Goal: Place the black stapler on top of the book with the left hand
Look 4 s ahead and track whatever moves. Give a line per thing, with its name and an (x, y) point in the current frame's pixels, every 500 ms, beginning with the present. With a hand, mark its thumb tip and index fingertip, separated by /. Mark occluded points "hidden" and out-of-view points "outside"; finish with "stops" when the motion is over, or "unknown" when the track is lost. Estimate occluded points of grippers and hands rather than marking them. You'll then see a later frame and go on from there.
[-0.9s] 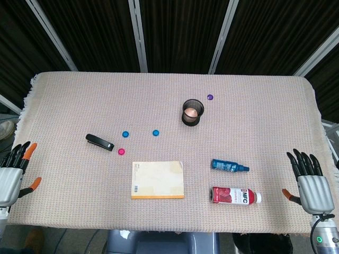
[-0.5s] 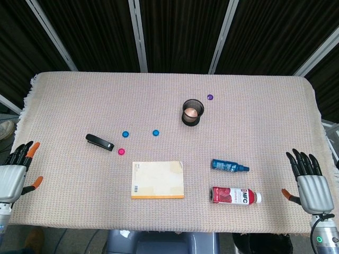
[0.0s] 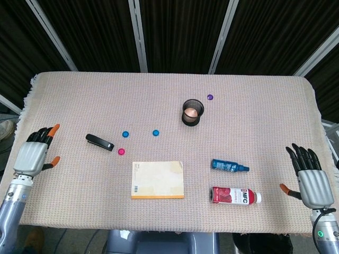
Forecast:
black stapler: (100, 142) (100, 142) (100, 142) (101, 141) (118, 145) (141, 155) (160, 169) (158, 173) (158, 173)
left robot hand: (59, 157)/(59, 125) (76, 150)/(78, 123) (88, 147)/(93, 122) (101, 147)/(104, 134) (119, 150)/(121, 138) (142, 159)/(146, 148) (160, 174)/(168, 159) (151, 177)/(168, 149) (121, 168)/(134, 137)
right robot hand: (281, 185)/(287, 147) (281, 183)/(288, 145) (282, 184)/(289, 146) (284, 184)/(292, 146) (284, 184)/(291, 146) (286, 184)/(295, 146) (292, 185)/(304, 146) stops

